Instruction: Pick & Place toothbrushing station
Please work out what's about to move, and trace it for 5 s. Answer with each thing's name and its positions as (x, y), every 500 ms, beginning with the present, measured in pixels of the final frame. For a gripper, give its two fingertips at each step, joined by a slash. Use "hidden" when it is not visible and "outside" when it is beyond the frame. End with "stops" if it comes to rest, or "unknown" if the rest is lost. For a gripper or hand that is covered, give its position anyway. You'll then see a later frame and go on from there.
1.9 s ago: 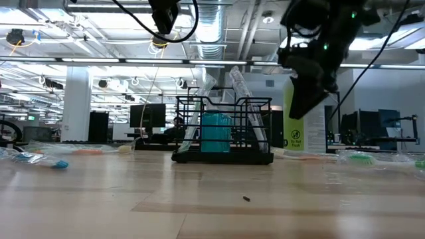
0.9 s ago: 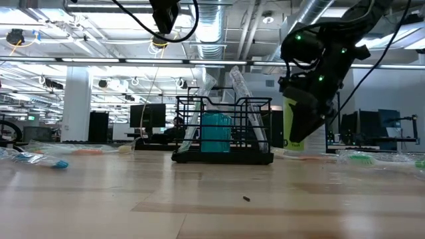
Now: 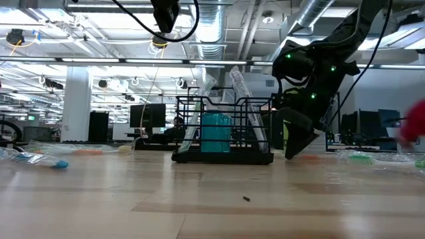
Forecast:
wrapped orange toothbrush: (304, 155) (296, 153) (290, 115) (278, 68) (267, 61) (256, 53) (250, 47) (258, 53) (254, 60) (252, 66) (248, 89)
robot's right gripper: (285, 158)/(286, 158) (277, 152)/(278, 152) (265, 120)/(265, 120) (254, 53)/(254, 53) (249, 10)/(249, 10) (241, 16)/(241, 16) (239, 24)/(239, 24) (252, 28)/(252, 28) (245, 31)/(245, 31) (245, 33)/(245, 33) (234, 53)/(234, 53)

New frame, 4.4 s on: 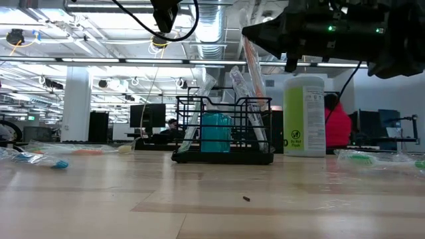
wrapped orange toothbrush: (253, 60) (248, 89) (249, 91) (250, 95) (253, 99) stops
robot's right gripper: (245, 33)/(245, 33) (236, 57)/(237, 57) (237, 61)/(238, 62) (241, 67)/(243, 69) (260, 66)/(261, 69) (278, 75)/(280, 78) (312, 104)/(314, 107) (337, 126)/(340, 127) (351, 138)/(356, 139) (345, 144)/(357, 145) (346, 157)/(355, 156)

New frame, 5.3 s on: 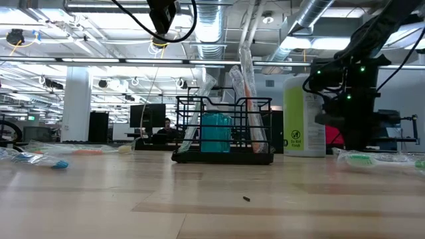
wrapped blue toothbrush: (369, 155) (365, 155) (356, 150) (315, 104) (283, 65) (266, 39) (249, 12) (241, 2) (240, 3) (224, 1) (223, 2)
robot's right gripper: (348, 157)/(353, 156) (351, 157)/(351, 157) (339, 146)/(339, 146) (298, 99)/(298, 99) (277, 44)/(277, 44) outside outside outside outside outside outside

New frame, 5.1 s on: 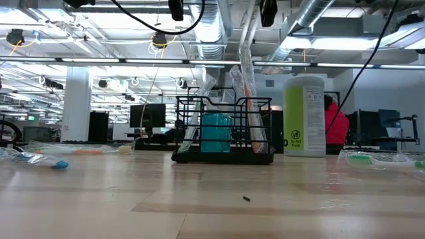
wrapped blue toothbrush: (222, 3) (208, 18) (193, 34) (190, 48) (190, 57) (190, 71) (187, 80) (184, 91) (185, 98) stops
robot's left gripper: outside outside (201, 9)/(201, 8) (198, 20)/(198, 19) (201, 34)/(201, 33) (202, 44)/(202, 43) (194, 65)/(195, 64) (195, 76)/(196, 75) (196, 77)/(196, 76) (195, 75)/(198, 71) (189, 49)/(191, 42)

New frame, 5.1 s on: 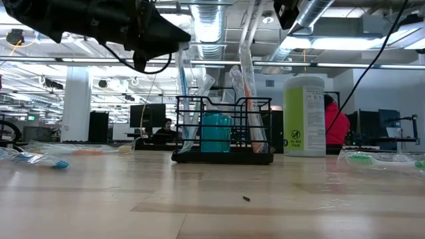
wrapped blue toothbrush: (184, 98) (189, 98) (195, 98) stops
wrapped orange toothbrush with yellow bristles: (95, 150) (95, 150) (95, 150) (95, 150) (95, 150) (95, 150) (95, 150) (95, 150) (95, 150) (100, 142) (118, 114)
robot's left gripper: (188, 44)/(190, 37) (191, 67)/(193, 62) (178, 61)/(180, 57) (145, 103)/(149, 101) (121, 128)/(125, 128) (110, 141)/(113, 141) (108, 142)/(111, 143) (106, 146)/(110, 147) (106, 147)/(109, 148) (108, 147)/(108, 147) (134, 108)/(134, 108)
robot's right gripper: outside outside outside outside outside outside outside outside outside outside (245, 3)/(245, 3)

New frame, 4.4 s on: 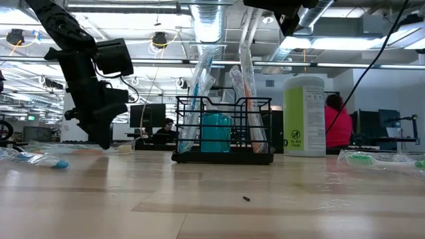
wrapped orange toothbrush with yellow bristles: (95, 150) (113, 121) (134, 94) (160, 67) (186, 41) (198, 48) (201, 65) (195, 75) (190, 85) (189, 90) (188, 99)
robot's left gripper: (107, 148)/(107, 148) (123, 125)/(123, 125) (153, 72)/(153, 72) (174, 25)/(174, 25) (192, 21)/(192, 21) (201, 24)/(201, 24) (204, 41)/(204, 41) (200, 50)/(200, 50) (191, 63)/(191, 63) (189, 75)/(189, 75) (188, 83)/(188, 83)

